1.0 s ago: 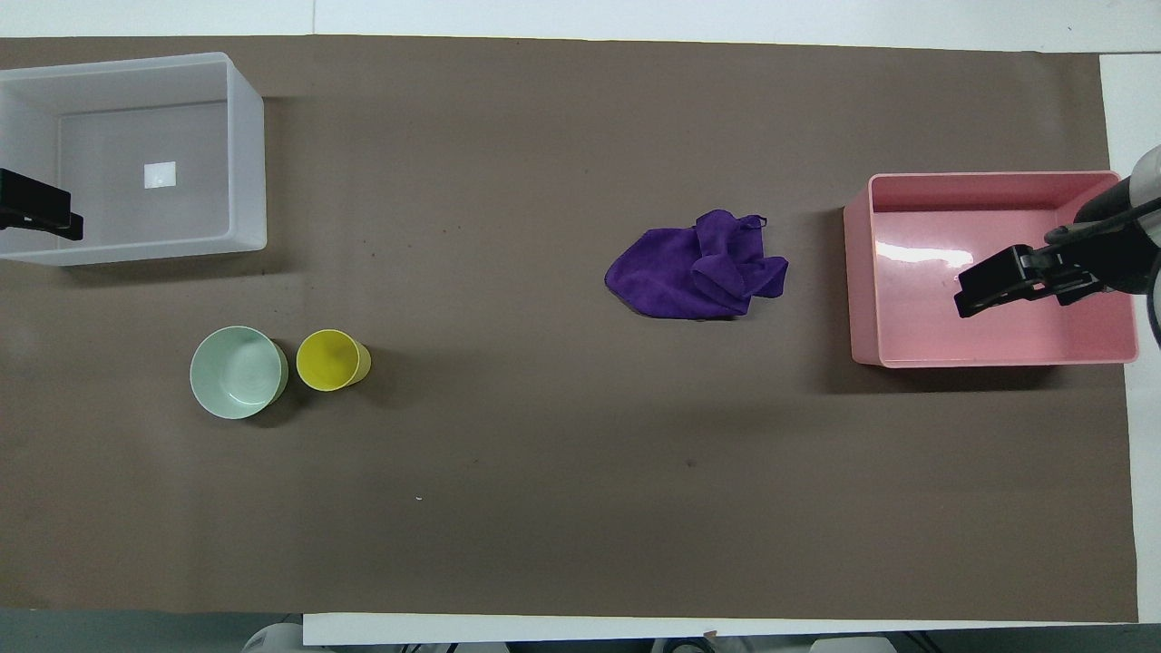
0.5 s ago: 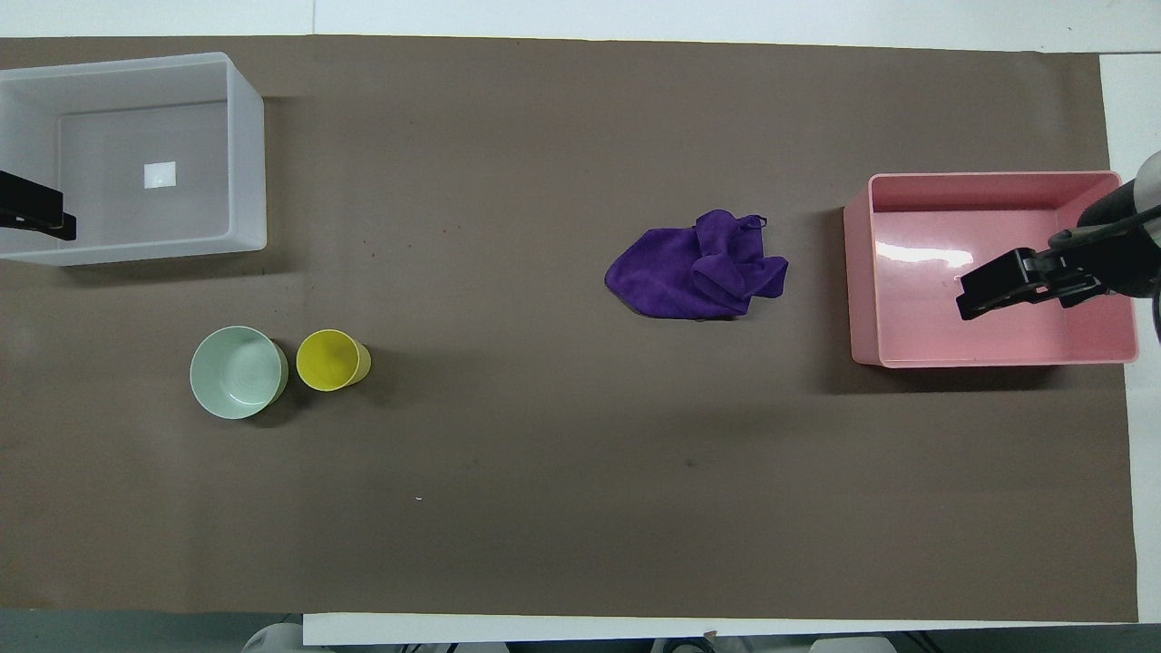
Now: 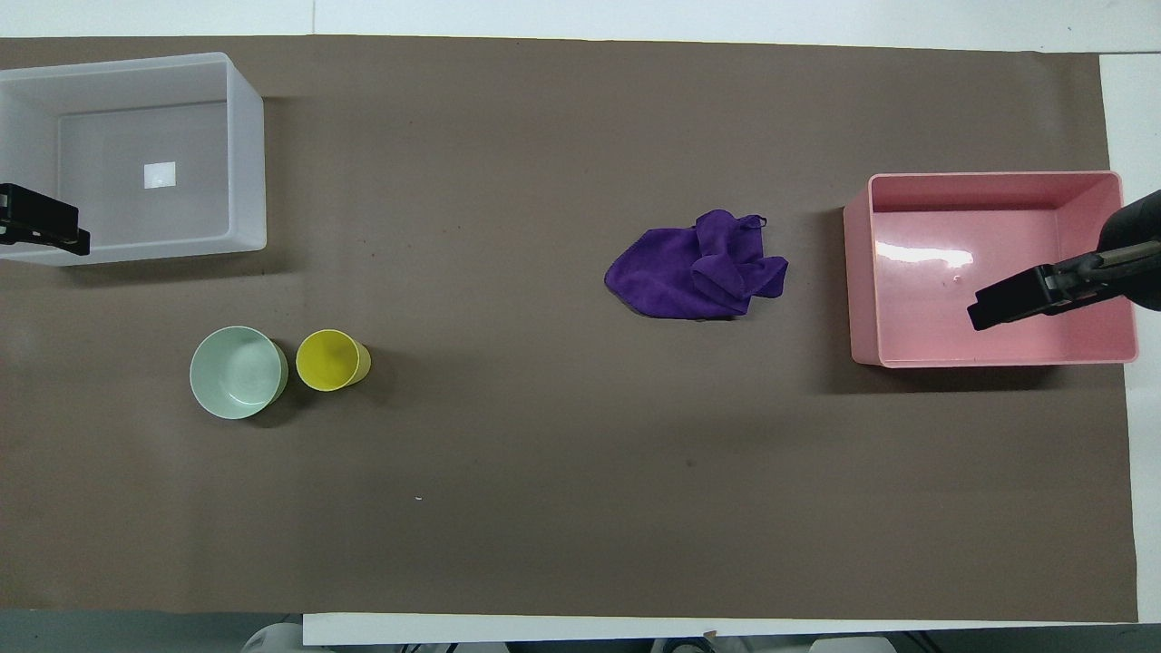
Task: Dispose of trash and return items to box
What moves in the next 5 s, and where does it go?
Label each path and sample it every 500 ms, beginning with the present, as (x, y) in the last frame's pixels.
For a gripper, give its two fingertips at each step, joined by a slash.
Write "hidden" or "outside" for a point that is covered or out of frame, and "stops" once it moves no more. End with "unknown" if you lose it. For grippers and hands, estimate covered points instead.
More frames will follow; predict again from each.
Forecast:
pale green bowl: (239, 372) (239, 372) (239, 372) (240, 366) (241, 351) (170, 279) (122, 159) (145, 163) (159, 177) stops
purple cloth: (697, 268) (697, 268) (697, 268) (697, 269) (697, 270) (730, 265) (824, 261) (922, 253) (983, 269) (965, 299) (940, 301)
robot's left gripper: (76, 242)/outside (157, 329)/(75, 337) (229, 379)/(161, 386) (239, 369)/(207, 374) (208, 359)/(205, 359) (132, 290)/(129, 291) (85, 177)/(82, 178) (112, 178)/(110, 179) (143, 184)/(120, 194) (180, 201)/(108, 228) (317, 341)/(249, 358)
robot's right gripper: (1069, 298)/(977, 317) (921, 248)/(839, 266) (778, 232)/(711, 247) (730, 246)/(671, 261) (716, 262)/(687, 270) (737, 257)/(728, 259) (823, 252)/(813, 254) (927, 240)/(915, 241) (990, 260)/(979, 261) (971, 291)/(962, 292) (988, 287)/(947, 289)

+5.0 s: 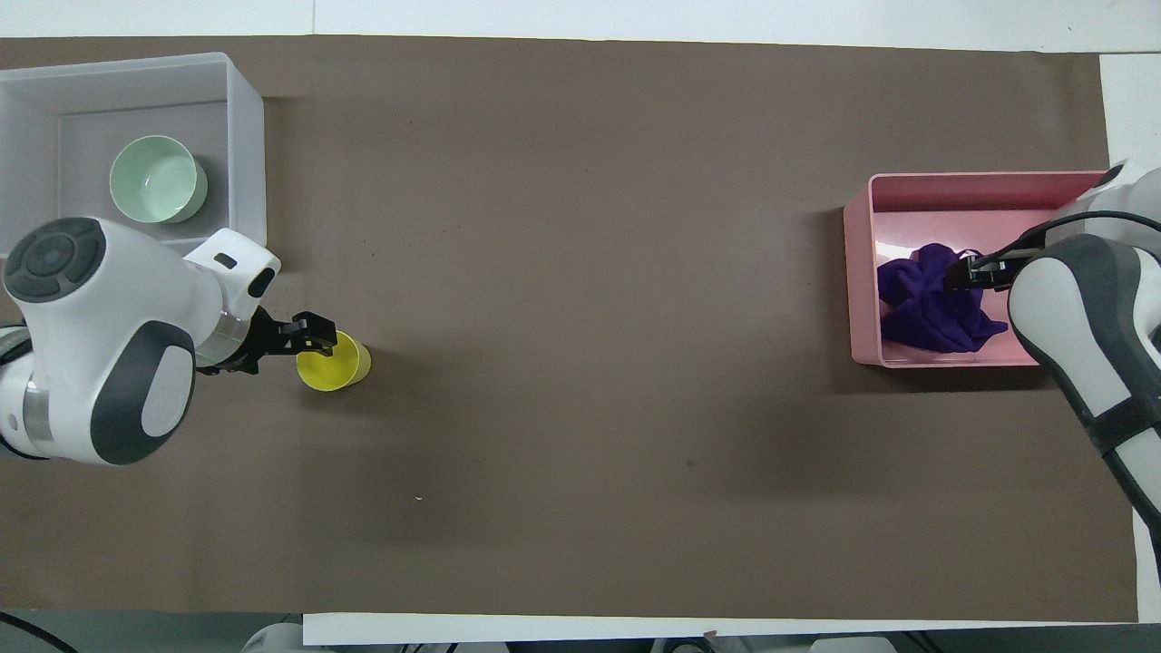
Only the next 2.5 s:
yellow cup: (332, 359) (332, 359) (285, 313) (157, 200) (141, 155) (151, 178)
robot's left gripper: (322, 346)/(254, 362) (319, 361)/(289, 369) (264, 327)/(262, 328) (111, 208)/(109, 209) (112, 174)/(110, 175) (130, 181)/(114, 192)
robot's right gripper: (990, 286)/(945, 288) (977, 258)/(902, 274) (999, 259)/(917, 277) (1048, 274)/(958, 293) (1069, 291)/(977, 311) (1066, 299)/(974, 315)

